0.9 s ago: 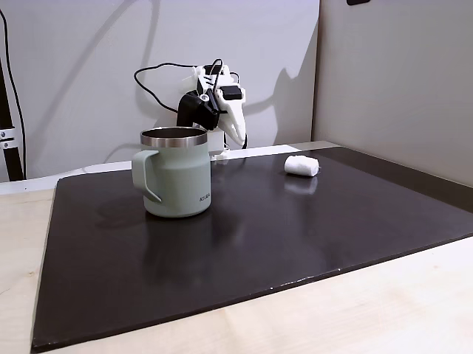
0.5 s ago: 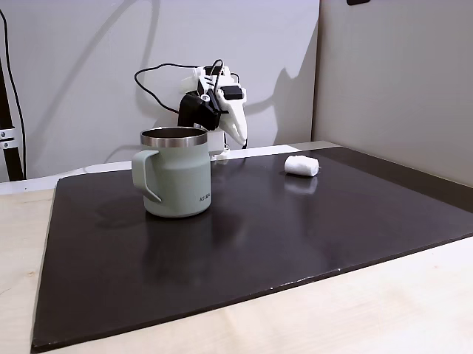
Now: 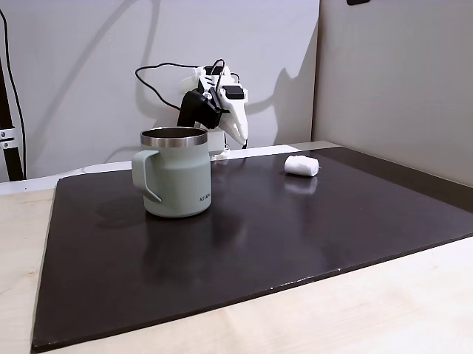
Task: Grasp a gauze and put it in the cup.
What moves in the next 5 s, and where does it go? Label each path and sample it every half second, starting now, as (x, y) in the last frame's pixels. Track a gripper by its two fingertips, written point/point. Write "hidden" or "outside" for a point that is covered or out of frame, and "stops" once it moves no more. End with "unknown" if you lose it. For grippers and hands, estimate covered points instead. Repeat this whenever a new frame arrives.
white gauze roll: (302, 166) (302, 166) (302, 166) (302, 166) (302, 166) (302, 166) (302, 165) (299, 154) (293, 110) (247, 103) (201, 97)
white robot gripper: (243, 145)/(246, 141) (261, 131)/(276, 127) (273, 126)/(296, 121) (278, 135)/(302, 131) (288, 151)/(307, 144) (298, 167)/(313, 157) (299, 171)/(310, 162) (299, 160)/(304, 155) (291, 118)/(298, 113) (244, 109)/(250, 105) (197, 100)/(203, 96)

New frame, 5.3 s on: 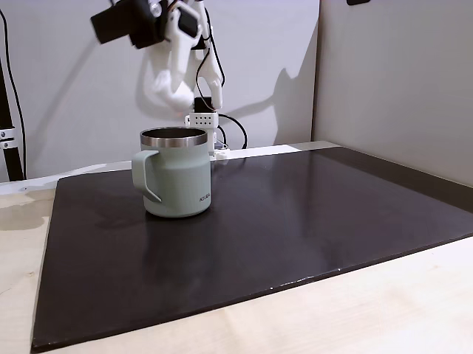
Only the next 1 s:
white robot gripper: (169, 94)/(174, 91) (163, 103)/(182, 102) (157, 110)/(188, 110)

